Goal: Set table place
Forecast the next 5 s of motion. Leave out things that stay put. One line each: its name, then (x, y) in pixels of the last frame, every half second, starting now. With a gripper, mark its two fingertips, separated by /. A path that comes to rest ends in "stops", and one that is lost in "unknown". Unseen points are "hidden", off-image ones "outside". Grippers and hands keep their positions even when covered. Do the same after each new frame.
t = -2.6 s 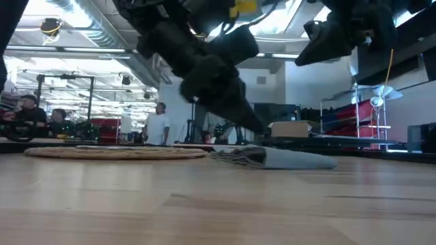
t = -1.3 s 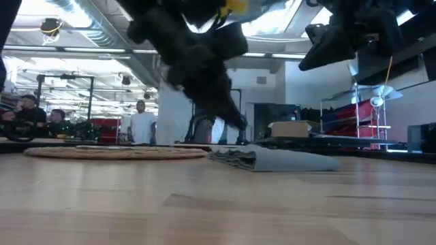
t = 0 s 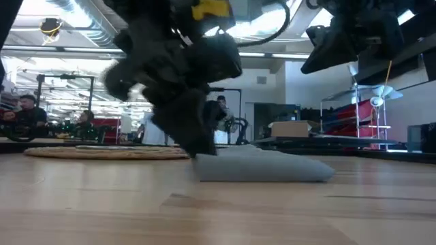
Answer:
folded gray cloth napkin: (259, 165) (145, 172) (55, 177) (42, 170) stops
round woven placemat: (116, 152) (116, 152) (116, 152) (116, 152) (116, 152) (116, 152) (118, 152) (119, 152) (120, 153) (128, 154) (155, 156)
silver table knife: (106, 148) (106, 148) hidden hidden hidden hidden hidden (122, 148) (125, 148) (140, 149) (183, 150)
left gripper: (198, 161)/(215, 154) (96, 162)/(107, 157) (0, 160)/(0, 155) outside (80, 111)/(84, 110) (61, 139)/(64, 137) (70, 153)/(74, 151) (98, 150)/(102, 148) (75, 141)/(80, 139) (89, 153)/(93, 152) (147, 154)/(150, 153)

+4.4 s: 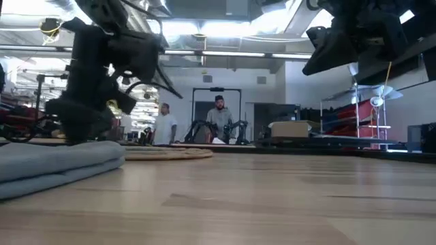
round woven placemat: (123, 153) (149, 155) (179, 157) (191, 158) (194, 158) (194, 158) (194, 158) (194, 158) (200, 158) stops
silver table knife: (131, 148) (174, 150) (215, 151) (233, 152) (236, 152) (237, 152) (238, 152) (238, 152) (249, 153) stops
left gripper: (78, 153)/(82, 152) (135, 154)/(138, 152) (194, 156)/(197, 154) (217, 131)/(220, 129) (213, 148)/(216, 146) (228, 152)/(231, 151) (229, 151)/(232, 150) (230, 154)/(233, 152) (242, 154)/(245, 152) (228, 138)/(231, 137) (216, 136)/(219, 134)
right gripper: (305, 75)/(302, 71) (305, 76)/(302, 72) (305, 76)/(302, 72) (307, 78)/(305, 74) (308, 78)/(306, 75) (309, 78)/(306, 75) (309, 78)/(306, 75) (309, 78)/(306, 75) (309, 78)/(306, 75) (295, 97)/(292, 94) (281, 118)/(278, 116)

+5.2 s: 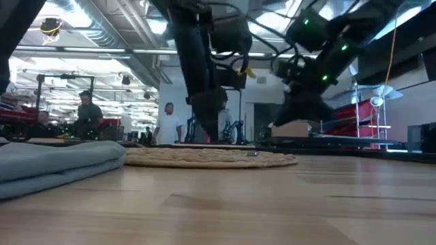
left gripper: (214, 141)/(217, 140) (205, 142)/(208, 140) (195, 147)/(198, 146) (190, 151)/(193, 150) (190, 152)/(193, 150) (189, 152)/(193, 150) (189, 152)/(193, 150) (189, 152)/(193, 150) (190, 151)/(193, 149) (183, 146)/(186, 145) (162, 141)/(166, 139)
right gripper: (277, 127)/(274, 124) (269, 136)/(265, 134) (271, 141)/(263, 140) (272, 145)/(261, 143) (268, 147)/(257, 146) (264, 149)/(254, 148) (258, 148)/(250, 147) (253, 147)/(246, 146) (248, 147)/(243, 146) (252, 150)/(247, 148) (263, 151)/(257, 150)

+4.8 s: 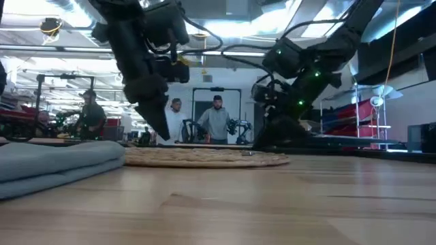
round woven placemat: (194, 158) (202, 159) (206, 159) (211, 160) (216, 160) (221, 161) stops
silver table knife: (248, 153) (258, 154) (261, 154) (265, 154) (269, 155) stops
silver spoon: hidden hidden hidden hidden hidden hidden hidden hidden (87, 84) (209, 61) (247, 94)
left gripper: (166, 141)/(169, 139) (155, 142)/(159, 140) (147, 139)/(151, 137) (100, 139)/(104, 136) (45, 139)/(46, 136) (0, 143)/(0, 140) (0, 157)/(0, 154) (6, 134)/(9, 130) (54, 92)/(60, 87) (221, 56)/(223, 52) (255, 91)/(258, 86)
right gripper: (259, 150)/(253, 148) (272, 154)/(267, 152) (279, 155)/(273, 153) (283, 155)/(277, 153) (286, 154)/(281, 152) (286, 151)/(281, 148) (275, 136)/(271, 134) (276, 111)/(272, 108) (283, 78)/(279, 75) (299, 69)/(295, 66) (300, 69)/(296, 66)

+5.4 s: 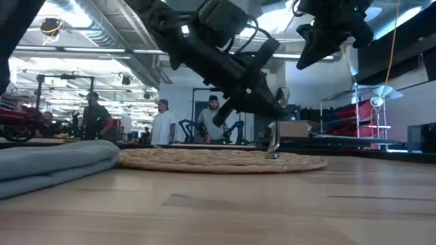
round woven placemat: (221, 161) (221, 161) (221, 161) (221, 161) (221, 161) (225, 161) (237, 162) (248, 162) stops
silver table knife: (272, 155) (272, 155) (272, 155) (272, 155) (272, 155) (278, 155) (296, 155) (309, 156) stops
silver spoon: (278, 120) (299, 106) (307, 134) (344, 161) (370, 163) stops
left gripper: (282, 118)/(285, 114) (302, 106)/(305, 102) (302, 129)/(307, 124) (294, 134)/(304, 127) (246, 134)/(252, 131) (191, 142)/(194, 140) (182, 152)/(186, 151) (198, 152)/(201, 150) stops
right gripper: (300, 69)/(296, 67) (300, 69)/(296, 66) (301, 70)/(297, 67) (303, 71)/(300, 69) (310, 80)/(306, 78) (317, 96)/(312, 93) (315, 111)/(309, 108) (308, 126)/(302, 124) (304, 145)/(298, 143) (304, 151)/(297, 150) (303, 152)/(297, 151)

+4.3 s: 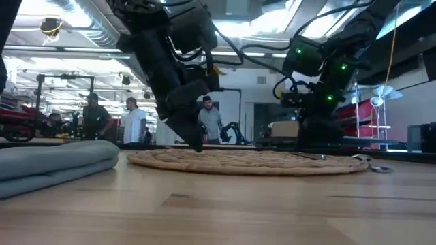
silver spoon: (371, 163) (371, 163) (371, 163) (371, 163) (372, 163) (375, 163) (376, 163) (372, 163) (362, 162) (357, 161) (361, 161)
right gripper: (304, 151)/(297, 150) (303, 152)/(297, 151) (302, 152)/(295, 151) (299, 152)/(292, 151) (312, 147)/(298, 146) (353, 135)/(321, 134) (378, 160)/(365, 156) (375, 165)/(368, 161) (359, 160)/(355, 157) (353, 158)/(348, 155) (356, 159)/(348, 156)

